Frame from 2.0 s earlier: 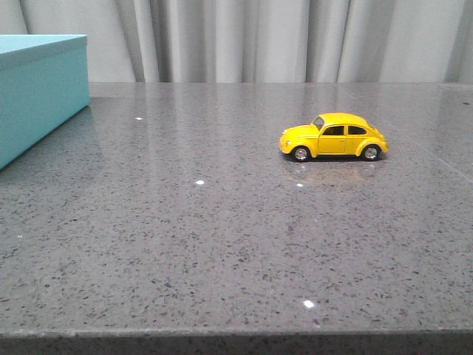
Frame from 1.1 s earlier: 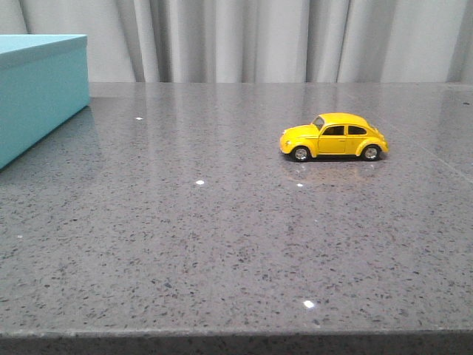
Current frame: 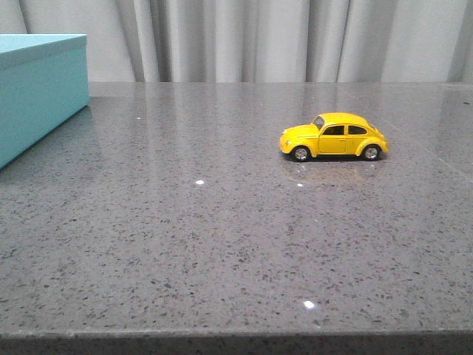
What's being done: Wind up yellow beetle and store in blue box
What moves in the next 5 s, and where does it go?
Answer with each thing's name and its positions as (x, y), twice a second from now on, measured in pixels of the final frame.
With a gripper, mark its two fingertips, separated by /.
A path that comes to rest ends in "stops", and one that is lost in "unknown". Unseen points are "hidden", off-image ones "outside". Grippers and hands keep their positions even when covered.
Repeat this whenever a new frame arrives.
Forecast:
yellow toy beetle car: (334, 138) (334, 138) (334, 138) (334, 138) (334, 138) (334, 138) (333, 138) (330, 138) (377, 137) (409, 136) (302, 137)
robot's right gripper: outside outside outside outside (392, 13)/(443, 23) (313, 59)/(366, 69) (299, 101)/(350, 109) (297, 118)/(347, 125) (345, 121)/(398, 123) (401, 112)/(456, 109) outside

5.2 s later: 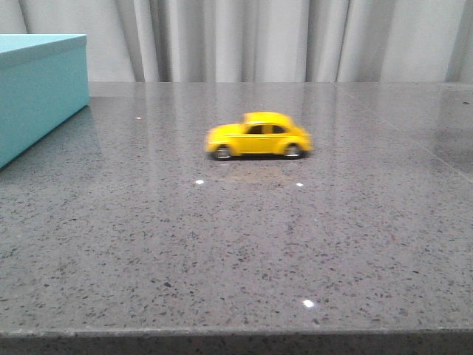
yellow toy beetle car: (259, 138) (81, 140) (80, 140) (78, 140) (78, 140) (78, 140) (76, 140) (77, 128) (111, 21) hidden hidden
robot's left gripper: outside outside outside outside (86, 58)/(97, 72) (98, 106)/(108, 122) (100, 133)/(108, 147) (100, 128)/(106, 138) outside outside outside

